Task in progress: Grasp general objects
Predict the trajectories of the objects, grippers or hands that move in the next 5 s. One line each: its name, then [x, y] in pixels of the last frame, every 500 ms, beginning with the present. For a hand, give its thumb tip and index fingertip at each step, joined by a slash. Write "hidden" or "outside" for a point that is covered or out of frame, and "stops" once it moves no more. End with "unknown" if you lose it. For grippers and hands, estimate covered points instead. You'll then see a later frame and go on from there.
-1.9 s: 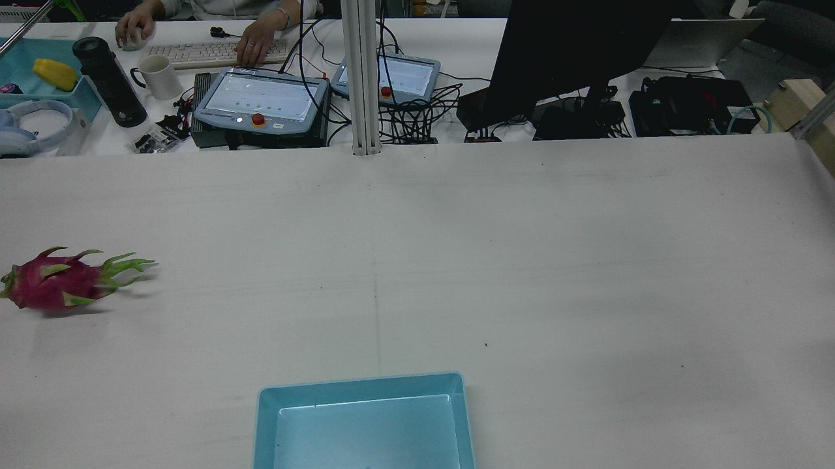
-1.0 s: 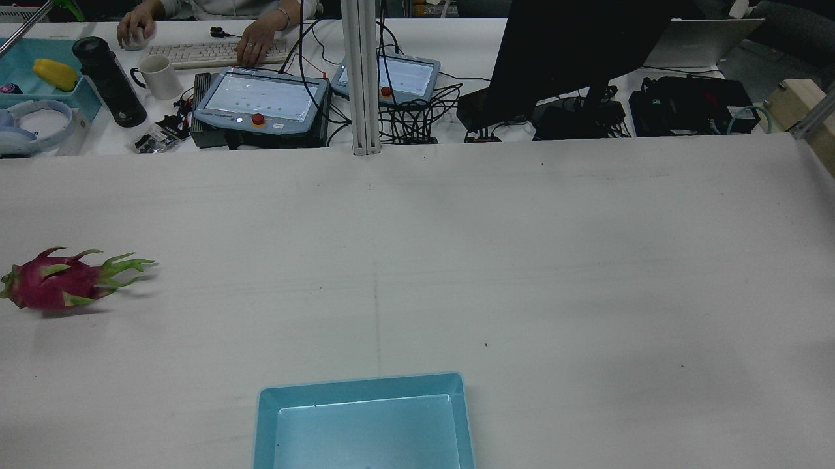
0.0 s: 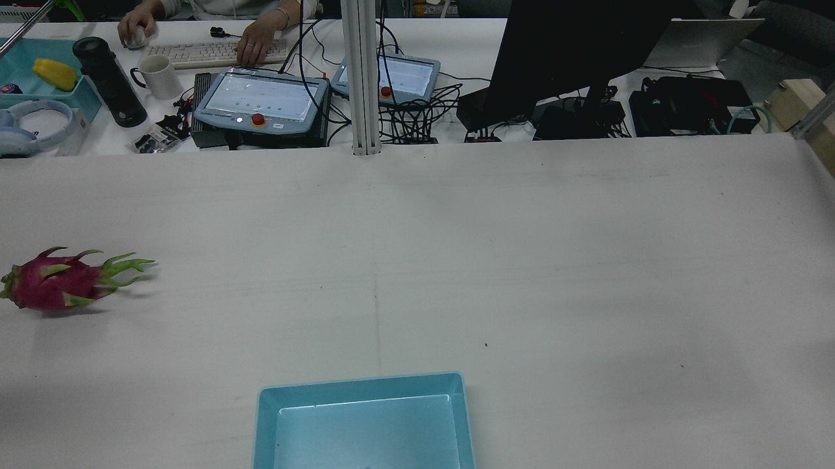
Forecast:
white five-fingered robot hand: outside outside [2, 230]/[23, 150] [31, 270]/[52, 194] [71, 270]/[73, 205] [58, 285]/[53, 221] [62, 302]/[58, 238] [64, 311]/[61, 245] stops

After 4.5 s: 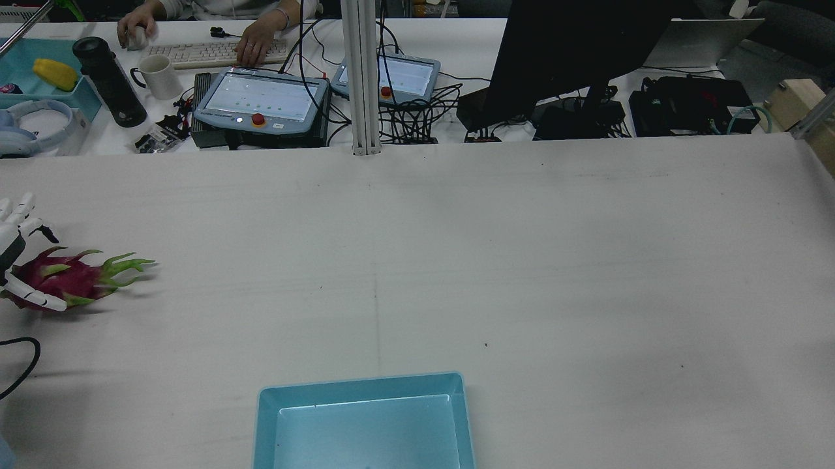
pink dragon fruit: [67, 281] [66, 281] [66, 281] [65, 281] [64, 282] [62, 282] [65, 275] [85, 236] [105, 197] [131, 154] [177, 155]
white five-fingered robot hand: [64, 307]/[57, 242] [64, 311]/[57, 249] [65, 315]/[57, 255] [65, 318]/[57, 261] [62, 316]/[57, 262] [60, 315]/[56, 262] [62, 307]/[59, 255] [84, 268]/[77, 214] [107, 230]/[94, 173] [132, 187]/[123, 122] [173, 189]/[184, 117]

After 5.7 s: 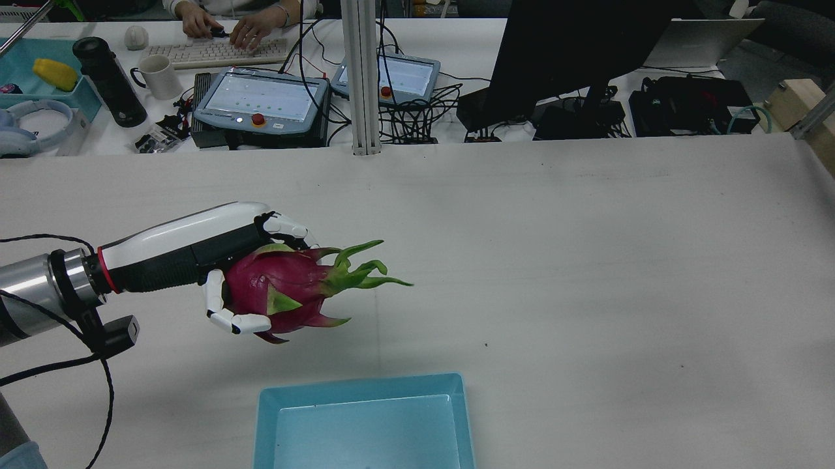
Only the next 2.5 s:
pink dragon fruit: [290, 287] [360, 323] [431, 358] [472, 389] [484, 393] [371, 427]
white five-fingered robot hand: [269, 323]/[316, 249] [333, 361]/[384, 279] [398, 398]/[452, 310] [440, 432]/[493, 342] [450, 436]/[516, 347] [441, 463]/[530, 355]
human hand on the right: [232, 38]/[239, 47] [228, 34]/[233, 43] [224, 31]/[228, 40] [222, 30]/[225, 38] [215, 29]/[216, 38] [210, 29]/[213, 38]

